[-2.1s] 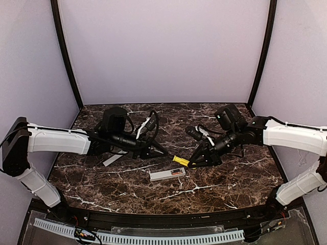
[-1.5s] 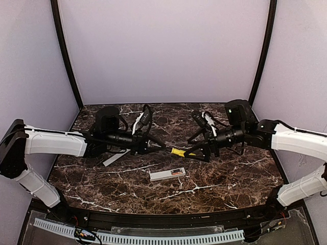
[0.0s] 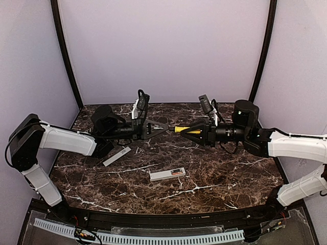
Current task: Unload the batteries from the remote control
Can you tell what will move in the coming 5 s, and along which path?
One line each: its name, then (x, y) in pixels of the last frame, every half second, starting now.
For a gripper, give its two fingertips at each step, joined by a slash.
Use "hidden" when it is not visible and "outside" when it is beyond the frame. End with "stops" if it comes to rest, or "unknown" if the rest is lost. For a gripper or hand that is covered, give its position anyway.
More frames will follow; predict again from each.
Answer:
yellow-handled screwdriver: (181, 130) (181, 131) (181, 131) (181, 132) (187, 140) (201, 144) (209, 149) (212, 152) (213, 155) (208, 165) (201, 164)
robot's left gripper: (168, 128)/(168, 128) (168, 129)/(168, 129) (168, 129)/(168, 129) (168, 129)/(168, 129) (166, 135)/(165, 137) (149, 146)/(158, 156) (149, 163)/(157, 177) (156, 170)/(160, 183) (163, 175)/(164, 181) (165, 172)/(166, 179) (163, 170)/(165, 176)
robot's right gripper: (181, 134)/(182, 131) (180, 134)/(181, 132) (179, 135)/(180, 132) (180, 134)/(180, 133) (185, 142)/(186, 141) (198, 144)/(200, 143) (207, 150)/(210, 150) (210, 153)/(212, 152) (209, 156)/(212, 156) (205, 168)/(208, 168) (200, 168)/(202, 167)

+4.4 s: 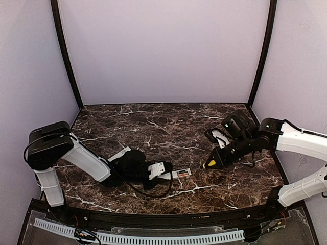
yellow-handled screwdriver: (209, 165) (202, 164) (196, 164) (196, 163) (195, 163) (195, 163) (195, 163) (195, 163) (194, 162) stops
white remote control: (174, 175) (172, 172) (171, 170) (171, 170) (171, 170) (171, 170) (170, 169) (169, 169) (168, 168) (166, 167) (165, 167)
orange and black battery: (183, 175) (182, 171) (180, 169) (180, 169) (180, 169) (180, 169) (179, 168) (178, 168) (176, 167) (175, 166) (174, 166)
black battery: (182, 172) (181, 169) (179, 167) (179, 167) (179, 167) (179, 167) (178, 166) (177, 166) (175, 165) (174, 163) (173, 163)
robot's left gripper: (165, 173)/(167, 179) (164, 170)/(165, 176) (163, 169)/(165, 176) (163, 169)/(165, 176) (163, 170)/(165, 176) (163, 170)/(165, 176) (162, 170)/(164, 176) (162, 170)/(164, 176) (160, 169)/(162, 175) (158, 167)/(161, 174) (158, 167)/(160, 173)
robot's right gripper: (206, 166)/(208, 166) (201, 169)/(203, 168) (195, 164)/(198, 164) (195, 164)/(197, 163) (194, 165)/(197, 164) (193, 164)/(195, 164) (192, 165)/(194, 164) (192, 165)/(194, 164) (191, 164)/(193, 164) stops

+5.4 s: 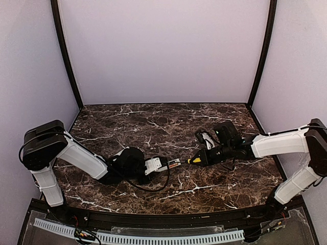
yellow-handled screwdriver: (192, 161) (192, 161) (195, 163) (189, 171) (190, 175) (194, 172) (199, 164) (205, 156) (207, 153) stops
white remote control: (165, 166) (165, 166) (166, 168) (171, 174) (173, 177) (174, 176) (176, 175) (173, 172) (169, 171) (166, 170) (166, 170)
orange and black battery: (173, 165) (173, 165) (175, 167) (174, 185) (169, 211) stops
black battery: (173, 163) (173, 163) (175, 165) hidden hidden (183, 174) (184, 173) (181, 169) (176, 166) (171, 164) (171, 164)
robot's left gripper: (157, 167)/(159, 173) (157, 167)/(159, 173) (158, 168)/(160, 174) (167, 172)/(168, 178) (169, 174)/(170, 181) (169, 174)/(170, 181) (168, 174)/(169, 181) (165, 173)/(167, 179) (158, 171)/(162, 175) (155, 174)/(167, 180) (150, 169)/(166, 181)
robot's right gripper: (189, 163)/(191, 163) (189, 164)/(191, 163) (190, 164)/(191, 164) (182, 178)/(182, 177) (189, 177)/(189, 176) (193, 173)/(193, 173) (197, 167)/(198, 167) (203, 156)/(204, 156) (206, 154)/(207, 154) stops

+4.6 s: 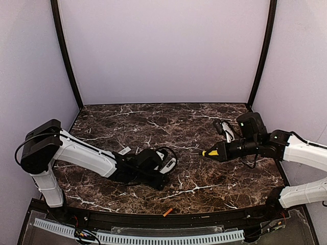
yellow-handled screwdriver: (208, 153) (208, 153) (207, 155) (206, 154) (205, 153) (202, 147) (195, 140) (189, 141) (185, 143) (183, 144) (180, 147)
white remote control: (166, 169) (167, 170) (166, 170) (166, 170) (166, 165) (163, 151) (161, 143) (161, 146) (160, 148) (159, 149) (159, 152)
black battery: (171, 164) (171, 164) (172, 164) (172, 164) (172, 159) (168, 145) (166, 137) (166, 140) (166, 142) (165, 143) (165, 146)
robot's left gripper: (153, 172)/(168, 181) (147, 169)/(162, 181) (151, 169)/(162, 182) (156, 168)/(166, 179) (160, 172)/(164, 176) (157, 160)/(161, 164) (156, 146)/(161, 151) (154, 149)/(158, 154) (154, 152)/(159, 156) (153, 152)/(158, 157) (153, 155)/(158, 159)
robot's right gripper: (206, 154)/(208, 154) (205, 154)/(207, 153) (204, 156)/(206, 156) (203, 155)/(205, 155) (203, 155)/(205, 155) (202, 150)/(204, 151) (190, 139)/(192, 140) (185, 138)/(187, 139) (182, 143)/(185, 144) (181, 144)/(183, 145) (177, 147)/(180, 148)

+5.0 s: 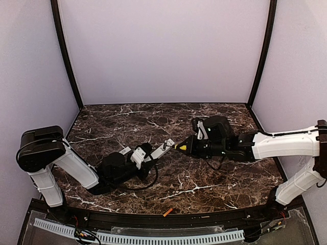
yellow-handled screwdriver: (180, 147) (181, 150) (182, 151) (184, 154) (185, 155) (185, 158) (189, 156) (187, 157) (186, 157) (186, 157) (186, 160)
white remote control: (159, 152) (160, 154) (161, 155) (163, 157) (163, 156) (163, 155) (164, 159) (166, 163) (167, 165) (167, 168) (167, 169)
black battery: (165, 146) (166, 149) (167, 150) (169, 152) (170, 151) (170, 151) (172, 155) (174, 160) (174, 163) (174, 166) (174, 168)
robot's left gripper: (153, 155)/(158, 159) (154, 156)/(158, 161) (154, 157)/(158, 162) (155, 158)/(159, 164) (155, 157)/(159, 162) (156, 157)/(160, 162) (156, 157)/(160, 163) (158, 163)/(161, 169) (159, 164)/(161, 171) (159, 167)/(161, 174) (159, 168)/(161, 174)
robot's right gripper: (178, 147)/(180, 148) (179, 149)/(181, 150) (180, 151)/(183, 152) (181, 156)/(183, 156) (183, 156)/(185, 156) (183, 160)/(185, 160) (186, 159)/(189, 158) (188, 159)/(190, 157) (186, 158)/(187, 155) (187, 158)/(188, 155) (186, 162)/(187, 160)

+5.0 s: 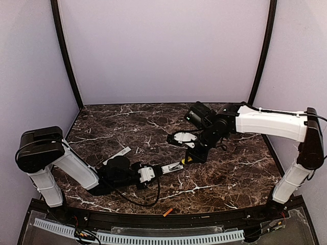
yellow-handled screwdriver: (185, 161) (185, 163) (184, 163) (182, 159) (197, 148) (210, 134) hidden hidden (208, 143) (207, 142) (205, 141)
white remote control: (167, 169) (167, 171) (166, 171) (165, 166) (162, 159) (156, 143) (139, 140) (130, 141) (129, 143) (128, 144) hidden
robot's left gripper: (159, 168)/(161, 175) (159, 170)/(160, 176) (157, 169)/(159, 175) (156, 165)/(158, 171) (154, 158)/(157, 164) (147, 146)/(151, 151) (130, 142)/(136, 146) (122, 147)/(128, 151) (122, 149)/(128, 152) (123, 148)/(129, 151) (127, 136)/(133, 138)
robot's right gripper: (187, 162)/(187, 160) (186, 165)/(187, 162) (183, 165)/(184, 163) (182, 161)/(183, 159) (196, 149)/(198, 147) (210, 135)/(213, 133) (212, 129)/(214, 128) (210, 132)/(212, 132) (207, 137)/(211, 136) (206, 138)/(215, 136) (206, 128)/(224, 124)

